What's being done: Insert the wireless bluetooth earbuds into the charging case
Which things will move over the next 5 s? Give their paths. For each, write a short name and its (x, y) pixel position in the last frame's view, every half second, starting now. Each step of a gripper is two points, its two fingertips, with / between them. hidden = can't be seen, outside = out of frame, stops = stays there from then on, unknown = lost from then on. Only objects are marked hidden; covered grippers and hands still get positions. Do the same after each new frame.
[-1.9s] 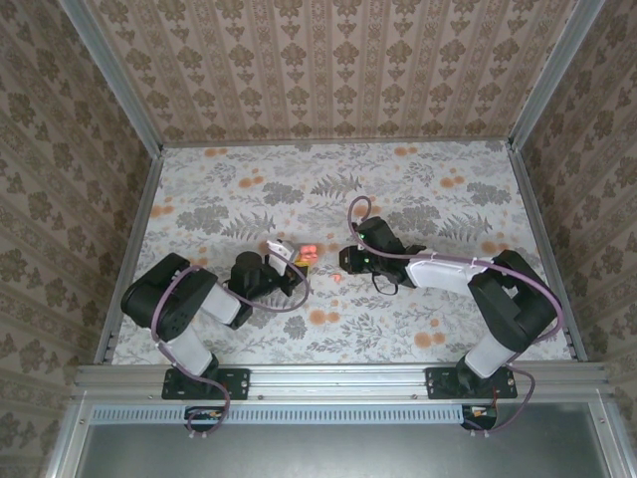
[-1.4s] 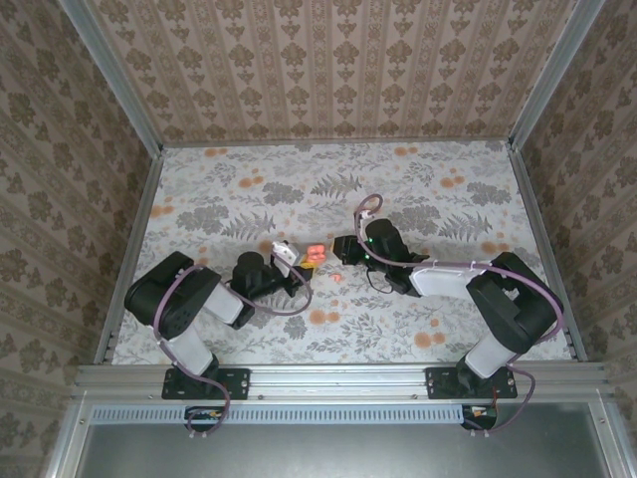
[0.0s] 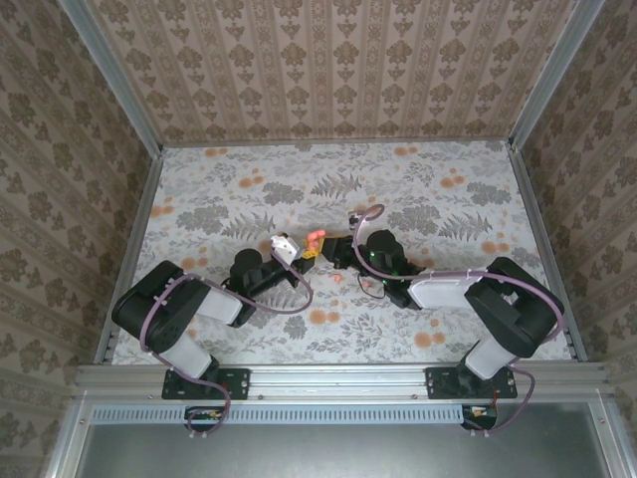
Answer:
pink earbud: (321, 233) (356, 253) (400, 281) (400, 281) (400, 281) hidden hidden hidden hidden (325, 229) (324, 230)
robot's right gripper: (321, 240)/(324, 239) (333, 242)/(340, 242) (388, 258)/(402, 259) (396, 277)/(411, 278) (393, 277)/(404, 278) (395, 279)/(402, 279) (392, 271)/(398, 271) (369, 253)/(374, 253) (336, 237)/(340, 235) (324, 240)/(327, 237) (324, 236)/(328, 234)

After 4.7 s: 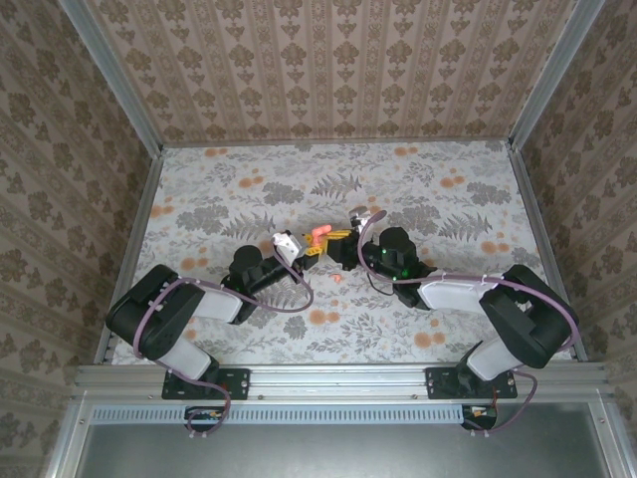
pink earbud: (325, 229) (323, 230) (319, 232) (318, 231) (316, 230) (315, 230) (315, 229) (313, 231) hidden hidden hidden
robot's right gripper: (324, 239)/(327, 236) (324, 235)/(327, 232) (321, 233)/(324, 230) (318, 235)/(321, 231) (313, 237)/(316, 233) (308, 244)/(316, 233) (309, 241)/(319, 229) (317, 225)/(329, 221) (313, 235)/(326, 236) (307, 239)/(319, 240) (303, 238)/(314, 239)

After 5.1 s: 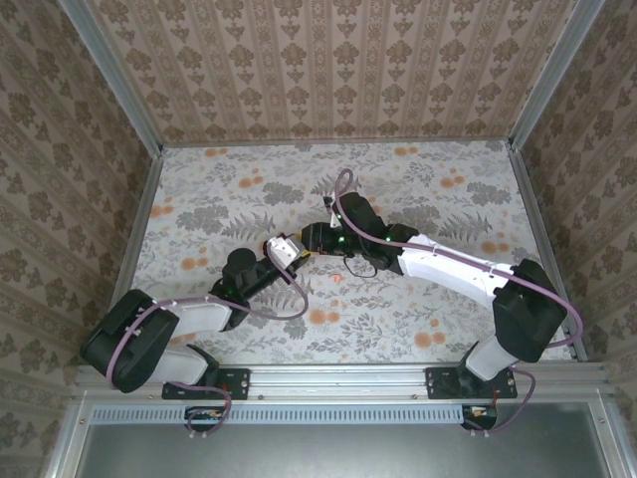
robot's left gripper: (307, 240)/(311, 244) (306, 241)/(310, 245) (306, 242)/(310, 247) (309, 245)/(312, 250) (316, 248)/(318, 253) (323, 251)/(324, 256) (323, 250)/(324, 255) (321, 248)/(322, 252) stops
robot's right gripper: (303, 238)/(314, 240) (302, 238)/(309, 239) (301, 242)/(307, 241) (304, 245)/(308, 242) (310, 248)/(313, 243) (316, 250)/(318, 244) (316, 249)/(318, 242) (316, 249)/(319, 241) (315, 249)/(319, 239) (315, 248)/(320, 237) (317, 243)/(323, 233)

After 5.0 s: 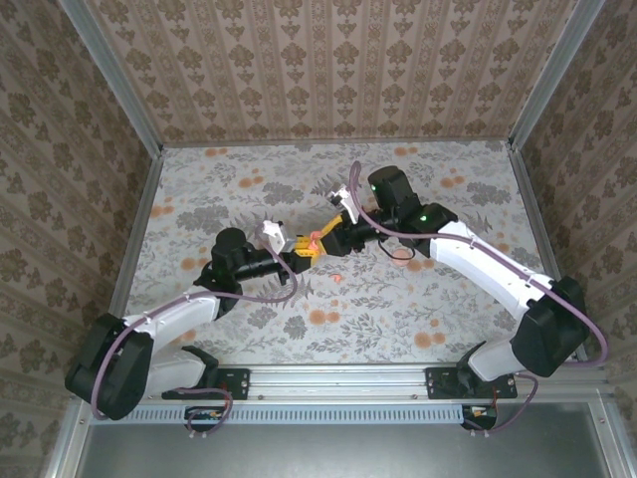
pink charging case: (316, 240) (316, 240) (316, 239) (317, 239) (317, 239) (317, 239) (317, 239) (314, 237) (294, 239) (284, 241) (282, 241)
pink earbud: (318, 236) (321, 235) (324, 235) (326, 234) (326, 234) (325, 234) (325, 234) (320, 239) (299, 242) (289, 243) (287, 243)
robot's left gripper: (317, 246)/(319, 251) (316, 246)/(318, 251) (317, 246)/(319, 251) (316, 245)/(318, 251) (316, 245)/(318, 251) (317, 246)/(319, 251) (317, 245)/(319, 250) (312, 242)/(315, 247) (289, 245)/(293, 248) (280, 246)/(284, 250) (279, 247)/(283, 251)
robot's right gripper: (317, 243)/(323, 234) (329, 244)/(337, 236) (320, 248)/(328, 242) (319, 246)/(327, 242) (322, 244)/(329, 239) (323, 242)/(330, 238) (324, 240)/(331, 236) (334, 243)/(344, 239) (341, 271)/(353, 270) (333, 280)/(345, 279) (330, 283)/(341, 282)

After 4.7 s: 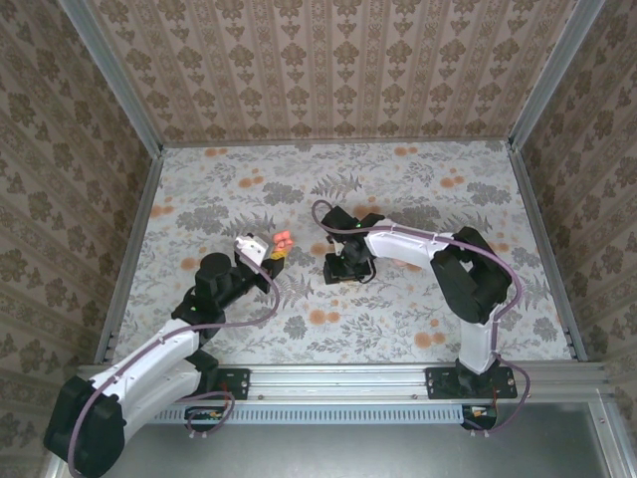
pink earbud: hidden hidden (326, 272) (326, 272) hidden hidden hidden hidden hidden hidden (300, 233)
robot's right gripper: (332, 282)/(344, 281) (326, 277)/(337, 275) (318, 265)/(330, 264) (323, 271)/(335, 270) (324, 273)/(333, 272) (323, 272)/(330, 271) (319, 261)/(326, 260) (315, 249)/(321, 249) (311, 247)/(317, 246) (308, 242)/(313, 240) (299, 234)/(304, 232)

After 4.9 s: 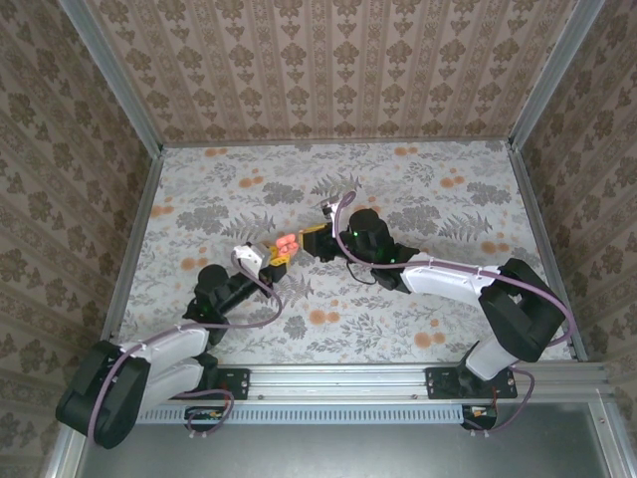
pink earbud: (301, 233) (297, 235) (293, 236) (289, 238) (290, 237) (301, 241) (307, 241) (307, 241) (306, 241) stops
robot's right gripper: (300, 235)/(305, 233) (296, 236)/(300, 234) (293, 240)/(297, 237) (287, 243)/(296, 236) (289, 236)/(300, 226) (325, 238)/(341, 221) (337, 254)/(345, 234) (315, 254)/(318, 237) (310, 251)/(310, 242) (309, 250)/(309, 245) (307, 250)/(307, 246)

